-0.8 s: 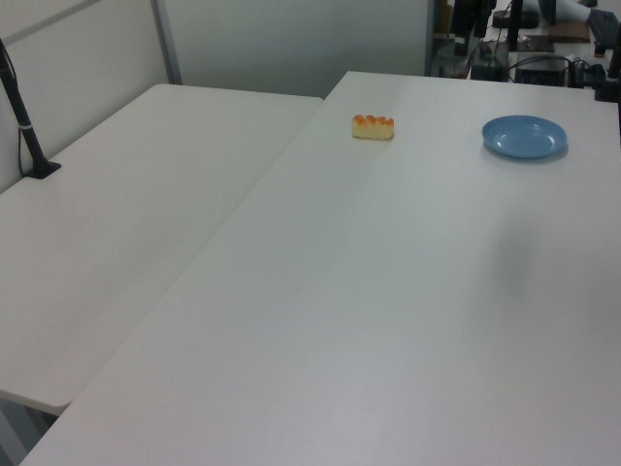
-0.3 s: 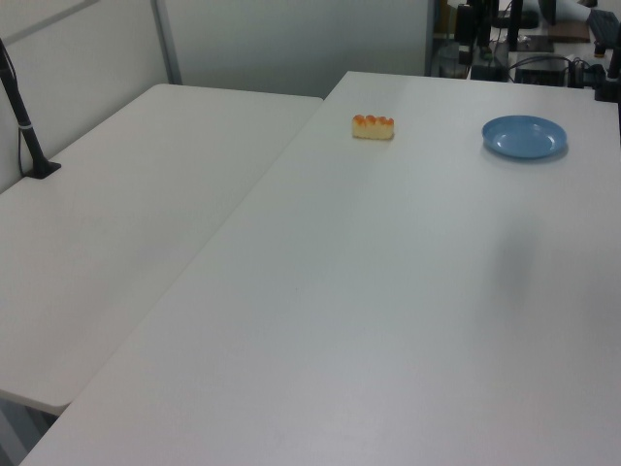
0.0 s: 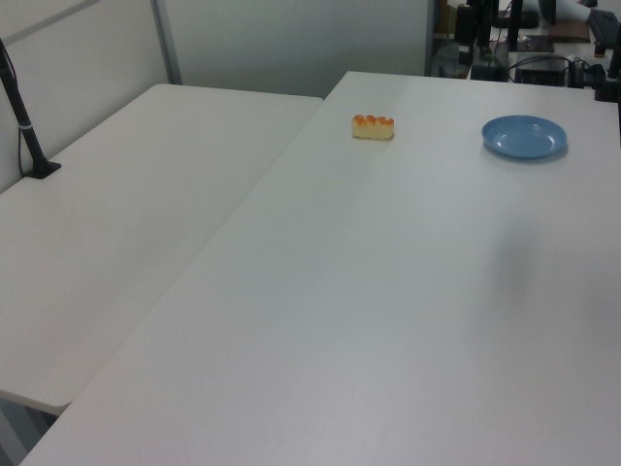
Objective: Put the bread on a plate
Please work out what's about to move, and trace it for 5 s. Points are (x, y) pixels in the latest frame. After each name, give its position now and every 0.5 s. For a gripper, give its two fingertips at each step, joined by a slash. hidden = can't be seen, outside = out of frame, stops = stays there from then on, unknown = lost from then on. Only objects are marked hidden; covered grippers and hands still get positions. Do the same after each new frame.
gripper: (482, 46)/(466, 63) (482, 47)/(465, 65) (482, 47)/(466, 65) (482, 47)/(466, 65) (455, 40)/(437, 58) (426, 49)/(409, 69) (411, 67)/(395, 89) (394, 99)/(378, 119) (393, 107)/(375, 126) (394, 112)/(377, 131) (386, 122)/(376, 132)

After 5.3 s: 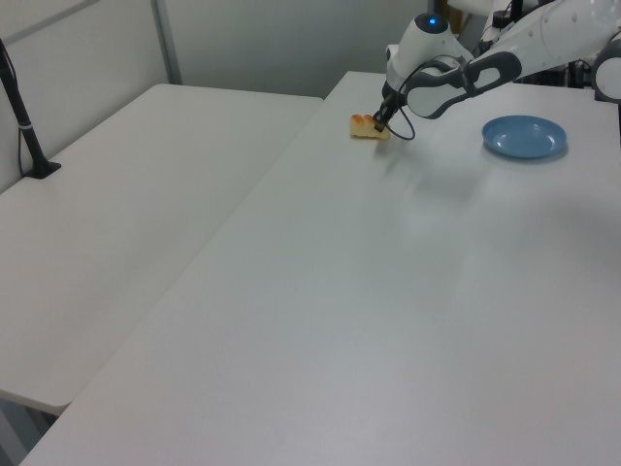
toy bread loaf: (370, 127) (373, 110) (397, 80) (464, 57) (503, 68) (517, 89) (518, 115) (521, 128) stops
gripper: (383, 125)/(379, 129) (385, 110)/(383, 112) (407, 79)/(406, 81) (477, 48)/(476, 50) (522, 59)/(521, 61) (531, 84)/(530, 86) (528, 108)/(527, 110) (533, 114)/(531, 120) (537, 104)/(531, 120) (519, 43)/(503, 58) (475, 29)/(450, 40)

